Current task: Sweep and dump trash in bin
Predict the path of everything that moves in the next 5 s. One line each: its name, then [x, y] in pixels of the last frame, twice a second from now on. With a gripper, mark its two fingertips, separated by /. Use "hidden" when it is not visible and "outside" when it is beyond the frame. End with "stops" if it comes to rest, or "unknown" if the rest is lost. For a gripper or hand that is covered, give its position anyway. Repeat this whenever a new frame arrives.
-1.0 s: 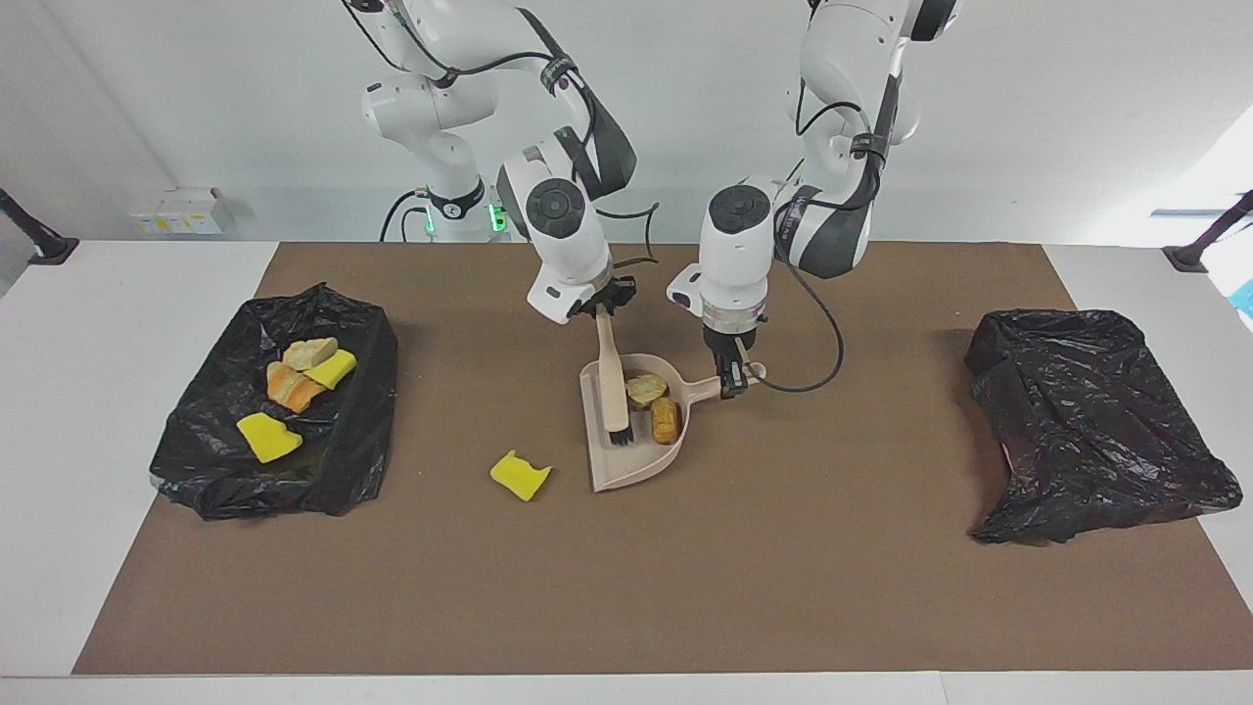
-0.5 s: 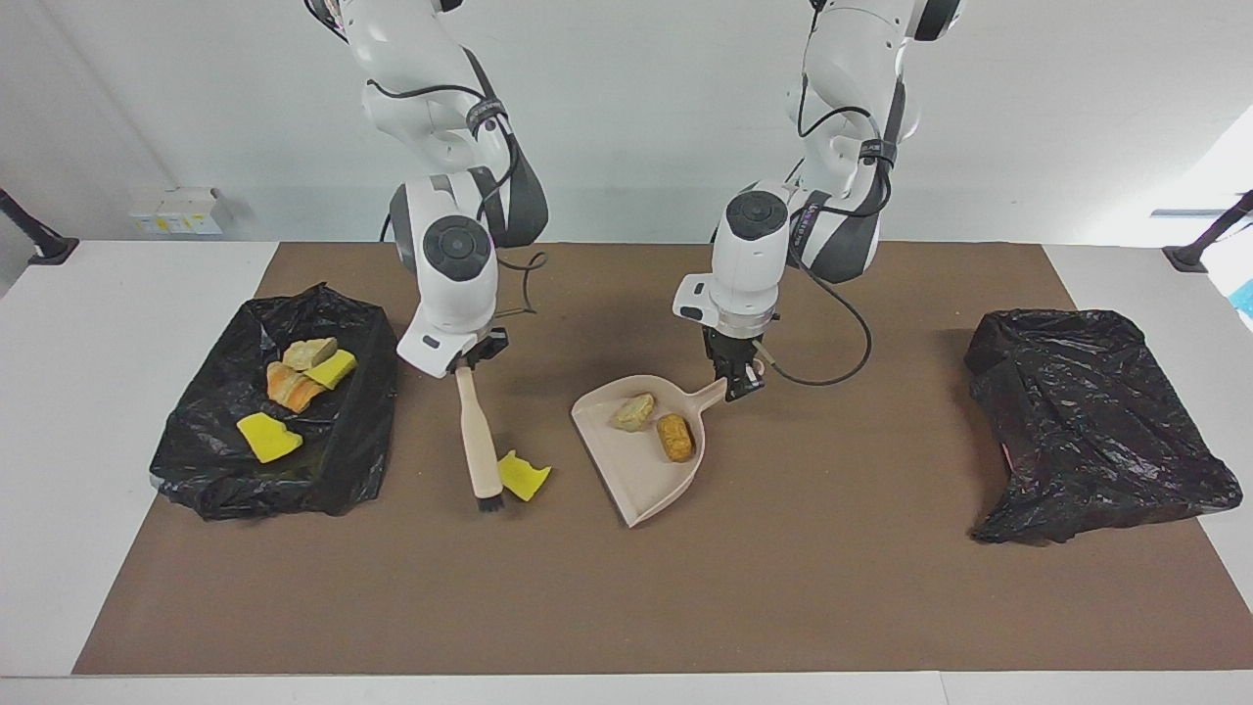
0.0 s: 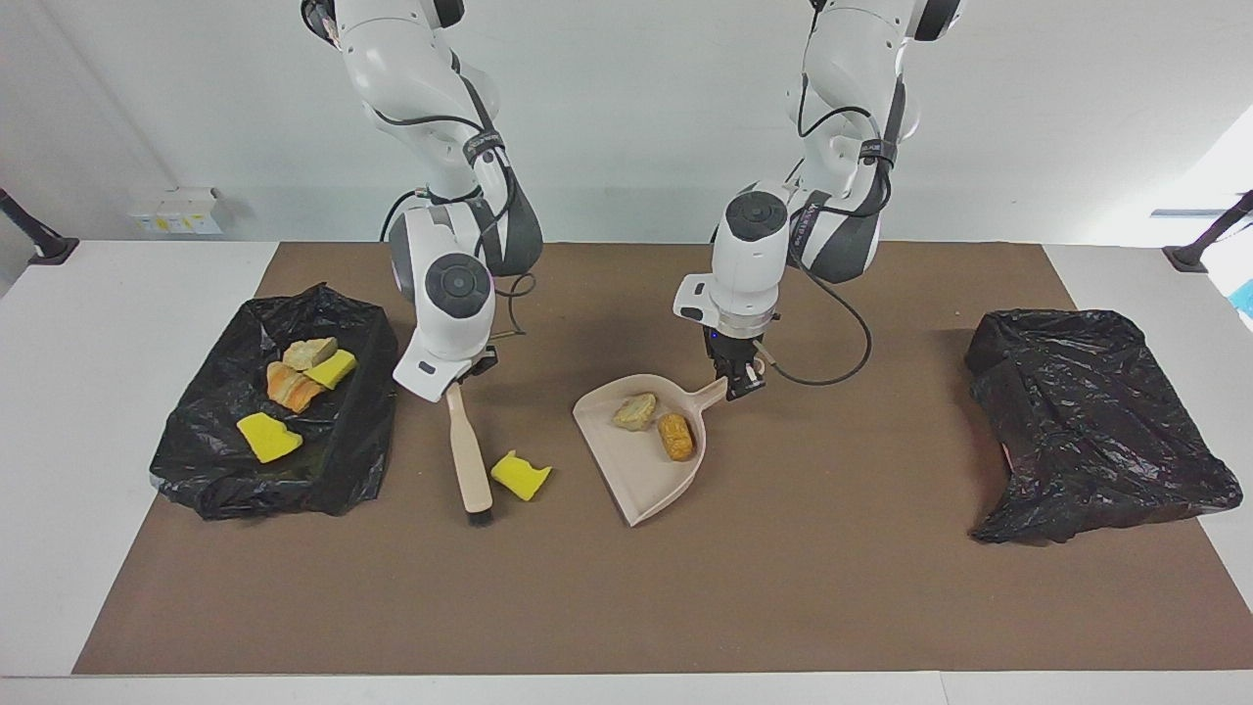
beige hand brush: [468, 456] [536, 443] [583, 412] [596, 374] [647, 334] [665, 315] [673, 307] [673, 307] [673, 307] [655, 334] [654, 332]
beige dustpan: [642, 441] [645, 432] [670, 427] [767, 420] [862, 403] [938, 384] [1092, 341] [1161, 360] [1163, 364] [1172, 337] [1083, 360]
yellow sponge piece: [521, 476] [576, 460] [657, 448] [758, 443] [859, 424] [936, 403] [1086, 361] [1133, 388] [1124, 397] [1090, 437] [1090, 437]
pale bread chunk: [634, 411] [638, 404] [663, 400] [762, 393] [856, 374] [925, 354] [1063, 317] [1096, 341] [1091, 349] [1067, 392] [1067, 392]
orange-brown bread roll: [675, 437] [676, 429] [698, 429] [799, 425] [897, 409] [972, 390] [1121, 349] [1163, 368] [1151, 376] [1106, 415] [1106, 415]
robot's left gripper: [722, 383]/[732, 397] [724, 379]/[732, 393] [744, 384]/[751, 399] [853, 385]/[862, 402] [986, 364]/[997, 382] [1096, 331]/[1109, 348] [1214, 301]/[1227, 317] outside outside outside [1137, 291]/[1156, 306]
robot's right gripper: [450, 392]/[465, 389] [550, 363]/[563, 359] [549, 353]/[564, 349] [565, 311]/[580, 308] [643, 262]/[656, 261] [668, 247]/[681, 247] [660, 255]/[672, 255] [660, 255]/[673, 255] [664, 262]/[677, 262] [647, 275]/[684, 273] [624, 282]/[672, 281]

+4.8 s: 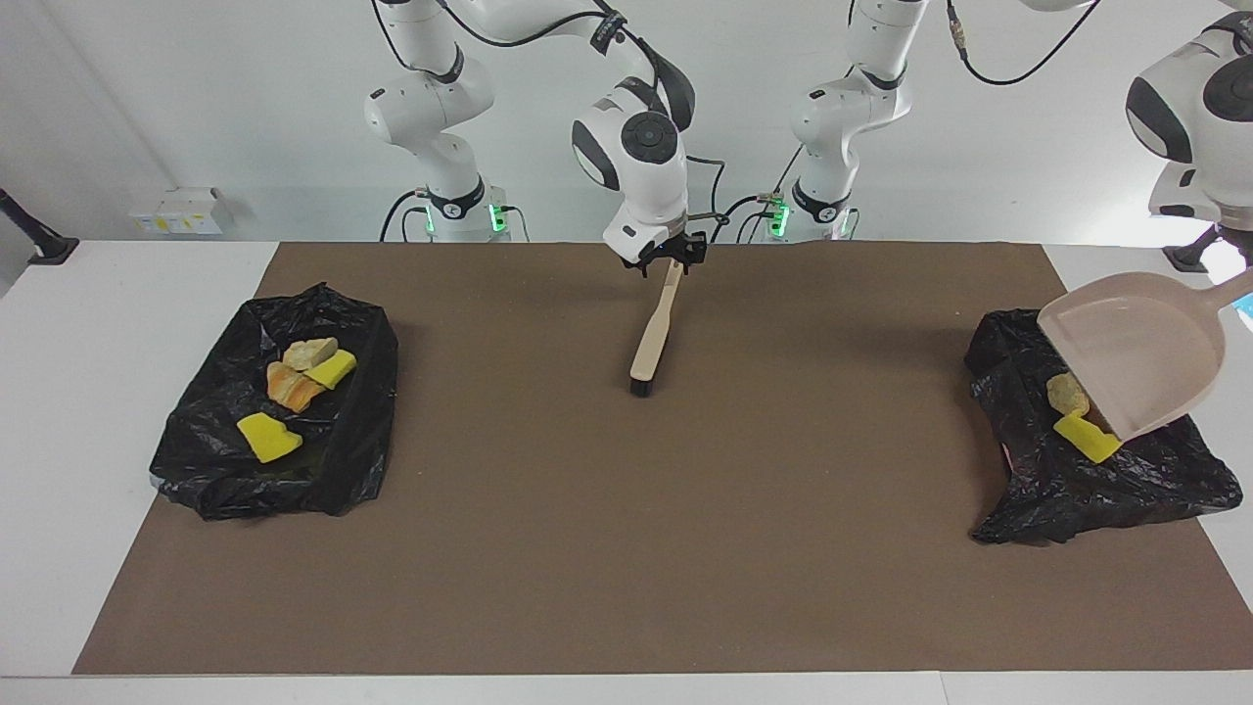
beige dustpan: [1139, 347] [985, 382] [844, 393] [763, 425] [731, 450] [711, 472] [693, 492] stops
robot's left gripper: [1192, 282]/[1210, 297] [1030, 302]/[1049, 314] [874, 297]/[894, 304] [759, 329]/[780, 333] [697, 391]/[717, 394] [696, 397]/[715, 400] [690, 402]/[711, 405] [701, 398]/[757, 402] [813, 383]/[874, 387] [916, 323]/[982, 338] [955, 287]/[1024, 295]
robot's right gripper: [644, 276]/[683, 273] [572, 292]/[625, 294] [475, 290]/[532, 292] [353, 283]/[421, 291] [318, 291]/[389, 298] [310, 293]/[381, 300] [308, 285]/[377, 293] [292, 279]/[362, 288] [283, 269]/[353, 279] stops

